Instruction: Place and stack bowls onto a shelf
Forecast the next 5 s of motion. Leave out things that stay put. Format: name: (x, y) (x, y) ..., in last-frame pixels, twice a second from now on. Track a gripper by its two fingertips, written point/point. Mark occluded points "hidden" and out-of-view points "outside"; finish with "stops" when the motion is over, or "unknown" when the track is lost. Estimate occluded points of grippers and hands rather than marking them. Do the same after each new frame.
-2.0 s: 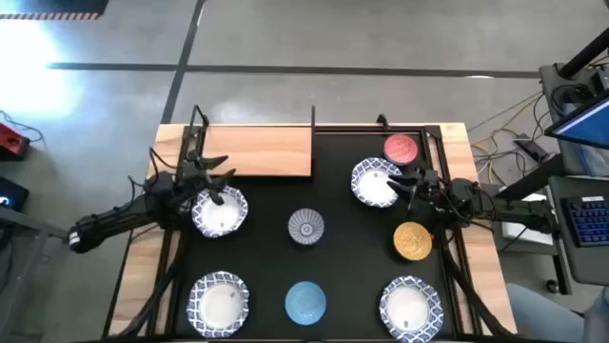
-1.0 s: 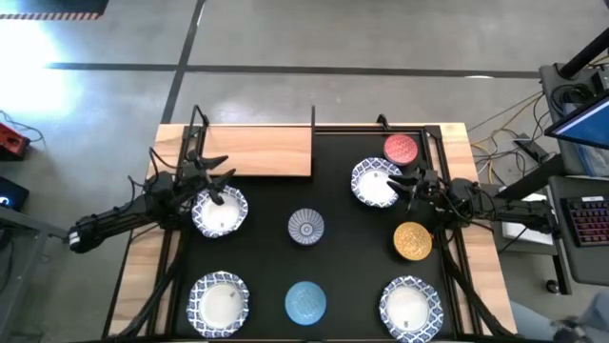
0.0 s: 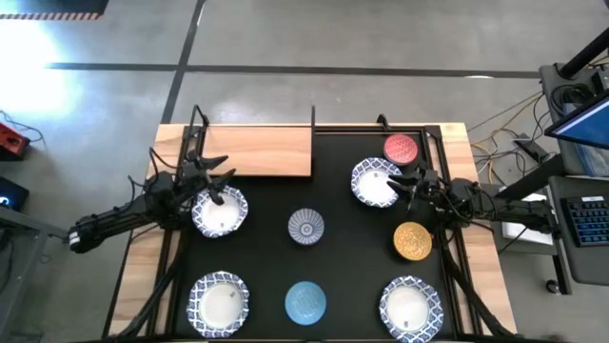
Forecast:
right gripper: (388, 175)/(386, 182) (388, 175)/(386, 182) (388, 175)/(386, 182) (388, 175)/(386, 182) (388, 175)/(386, 182) (389, 175)/(387, 181) (389, 173)/(387, 179) (391, 170)/(389, 175) (400, 158)/(397, 164) (408, 151)/(405, 156) (409, 148)/(406, 152)

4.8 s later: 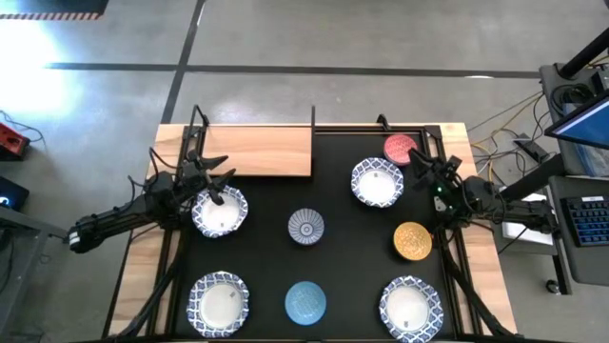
blue-rimmed white dish: (377, 182) (377, 182) (377, 182) (377, 182) (377, 182) (377, 182) (376, 181) (375, 178) (372, 177) (369, 177) (357, 179)
right gripper: (411, 148)/(408, 152) (406, 149)/(402, 153) (396, 169)/(393, 174) (384, 190)/(383, 196) (374, 203)/(379, 212) (368, 204)/(375, 216) (366, 200)/(373, 212) (367, 196)/(371, 203) (366, 194)/(369, 198) (365, 193)/(368, 197) (358, 194)/(360, 198)

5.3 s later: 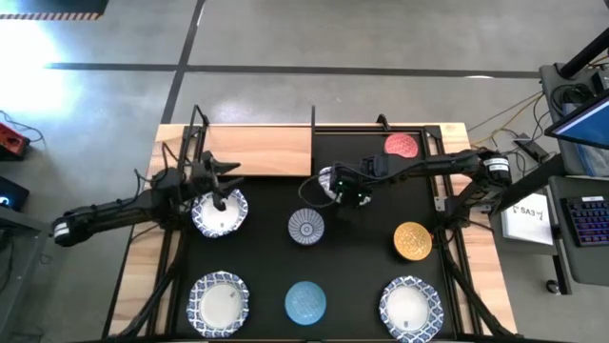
blue-rimmed white dish: (343, 184) (325, 200) (316, 209) (314, 211) (314, 212) (314, 215) (314, 222) (315, 213) (289, 186) (245, 151) (228, 155)
left gripper: (241, 164)/(245, 177) (258, 178)/(256, 193) (276, 188)/(272, 206) (294, 199)/(287, 215) (302, 208)/(295, 220) (303, 216)/(299, 223) (301, 224)/(299, 227) (302, 215)/(300, 219) (279, 191)/(277, 194) (238, 160)/(236, 163) (226, 166)/(225, 169)
right gripper: (346, 197)/(348, 201) (334, 211)/(336, 215) (328, 219)/(330, 223) (327, 220)/(329, 224) (327, 221)/(329, 224) (327, 220)/(330, 226) (330, 216)/(336, 230) (347, 204)/(352, 220) (349, 199)/(353, 214) (345, 198)/(349, 214) (344, 198)/(348, 214)

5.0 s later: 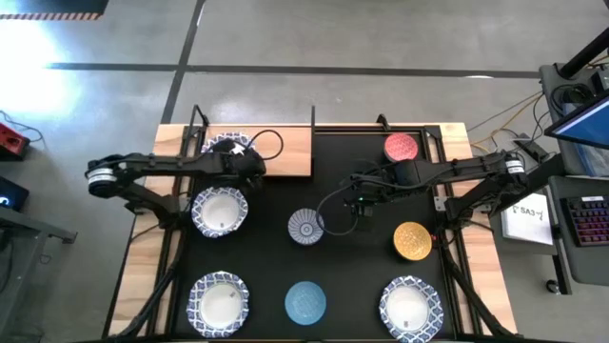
blue-rimmed white dish: (411, 309) (411, 309) (411, 309) (411, 309) (411, 309) (411, 309) (411, 309) (411, 309) (411, 309) (411, 302) (386, 306)
left gripper: (226, 166)/(225, 169) (224, 166)/(222, 169) (226, 165)/(225, 172) (239, 169)/(236, 184) (258, 185)/(252, 200) (266, 202)/(255, 217) (269, 209)/(255, 224) (270, 209)/(255, 224) (270, 209)/(255, 224) (270, 209)/(255, 224) (270, 216)/(253, 230)
right gripper: (344, 198)/(348, 214) (344, 198)/(348, 214) (344, 198)/(348, 214) (345, 198)/(349, 214) (348, 205)/(353, 222) (348, 242)/(356, 258) (362, 278)/(375, 291) (378, 293)/(390, 298) (384, 294)/(392, 296) (387, 292)/(390, 294) (369, 297)/(373, 300)

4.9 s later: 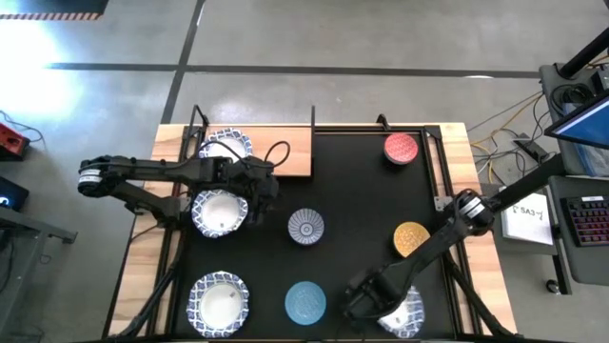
blue-rimmed white dish: (395, 308) (349, 300) (321, 260) (309, 243) (305, 239) (304, 238) (304, 238) (295, 222) (281, 195) (267, 168) (238, 149)
left gripper: (269, 212)/(253, 227) (273, 234)/(255, 241) (279, 227)/(267, 237) (284, 222)/(274, 233) (287, 225)/(279, 236) (285, 230)/(281, 237) (283, 234)/(280, 239) (276, 222)/(274, 226) (268, 200)/(266, 204) (259, 179)/(257, 183) (232, 161)/(230, 164)
right gripper: (376, 296)/(380, 299) (342, 301)/(345, 304) (327, 266)/(330, 270) (321, 252)/(324, 255) (319, 247)/(321, 251) (318, 246)/(321, 250) (316, 241)/(323, 252) (320, 232)/(328, 247) (328, 221)/(335, 237) (336, 211)/(342, 227) (337, 207)/(343, 223)

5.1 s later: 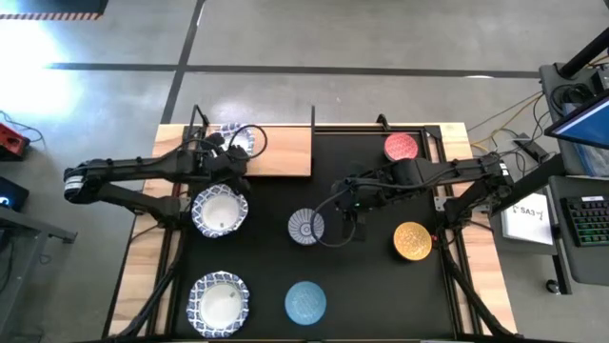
blue-rimmed white dish: (231, 146) (226, 149) (226, 149) (225, 149) (223, 147) (224, 147) (220, 148) (220, 151) stops
left gripper: (226, 157)/(224, 161) (221, 160)/(219, 164) (221, 161)/(219, 164) (220, 161)/(219, 165) (220, 160)/(218, 164) (220, 160)/(218, 164) (218, 160)/(216, 165) (222, 161)/(217, 173) (225, 165)/(218, 180) (229, 176)/(219, 191) (227, 192)/(214, 206)

